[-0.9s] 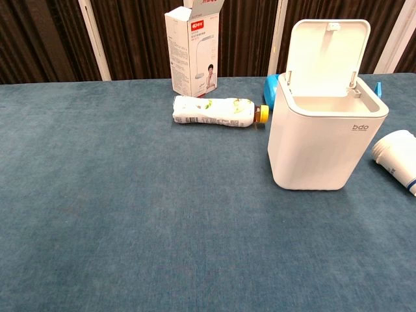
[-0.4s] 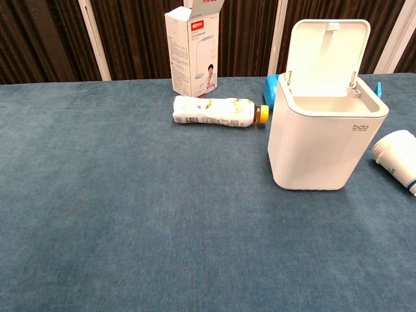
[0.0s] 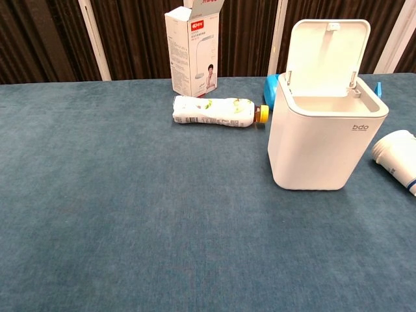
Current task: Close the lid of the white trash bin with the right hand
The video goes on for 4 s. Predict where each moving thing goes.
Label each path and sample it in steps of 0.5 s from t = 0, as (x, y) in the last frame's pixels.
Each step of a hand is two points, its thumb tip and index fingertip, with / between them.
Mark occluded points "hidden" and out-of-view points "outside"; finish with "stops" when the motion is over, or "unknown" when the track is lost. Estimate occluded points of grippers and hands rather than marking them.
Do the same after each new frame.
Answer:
white trash bin lid: (327, 58) (327, 58) (327, 58) (327, 58) (331, 60) (334, 75) (331, 90) (330, 95) (330, 94)
right robot hand: outside outside outside (363, 19)/(338, 18) (361, 36)/(336, 30) (369, 63)/(335, 67) (369, 93)/(334, 96) (366, 107)/(331, 105) (369, 101)/(334, 96)

